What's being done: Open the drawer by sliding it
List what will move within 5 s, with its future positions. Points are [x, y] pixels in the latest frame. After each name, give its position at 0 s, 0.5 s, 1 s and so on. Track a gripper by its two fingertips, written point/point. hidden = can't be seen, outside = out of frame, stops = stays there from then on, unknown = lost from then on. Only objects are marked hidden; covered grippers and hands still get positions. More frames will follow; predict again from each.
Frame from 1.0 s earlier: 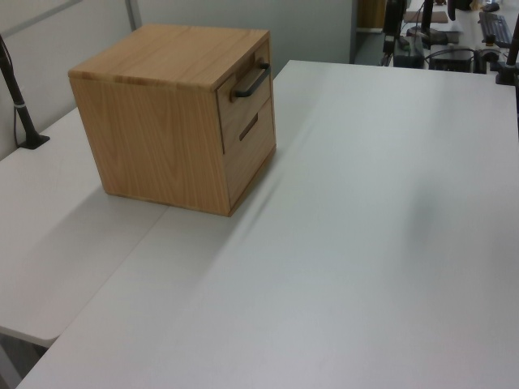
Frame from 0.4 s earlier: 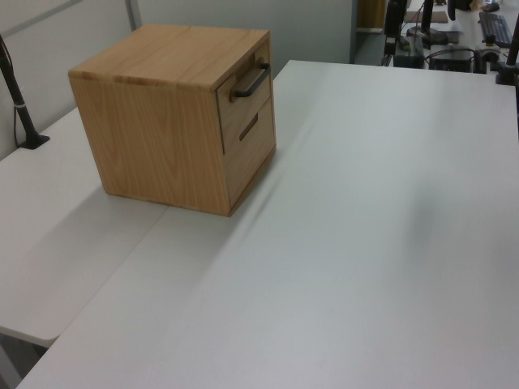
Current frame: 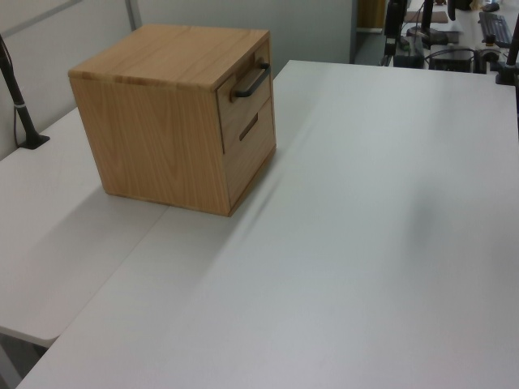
wooden drawer with black handle: [212, 97] [212, 97] [212, 97] [212, 97] [212, 97] [212, 97] [212, 97] [212, 97] [212, 97] [215, 97] [229, 98]
gripper: [394, 41]/[389, 55] [392, 43]/[392, 56] [383, 38]/[379, 51] [362, 37]/[330, 32] [314, 62]/[292, 48] [290, 84]/[273, 73] [283, 84]/[267, 72] [272, 84]/[256, 72] [264, 87]/[256, 80] [265, 85]/[259, 81] [282, 86]/[275, 83]

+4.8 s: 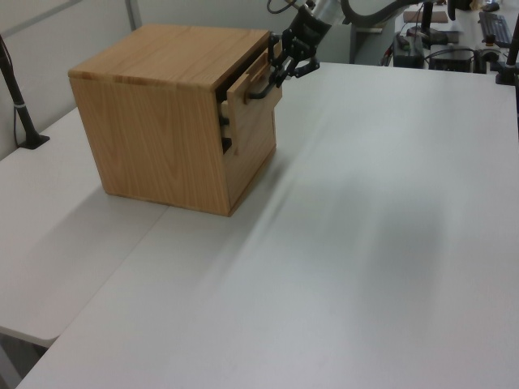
wooden drawer with black handle: [223, 98] [240, 99] [256, 101] [271, 102] [280, 103] [289, 104] [295, 106] stops
gripper: [276, 86]/[270, 82] [297, 88]/[290, 86] [319, 90]/[312, 89] [334, 92]/[327, 91] [345, 91]/[338, 90] [362, 91]/[351, 92] [389, 86]/[361, 91] [389, 85]/[361, 90] [390, 78]/[361, 82] [395, 61]/[363, 63] [405, 40]/[374, 40]

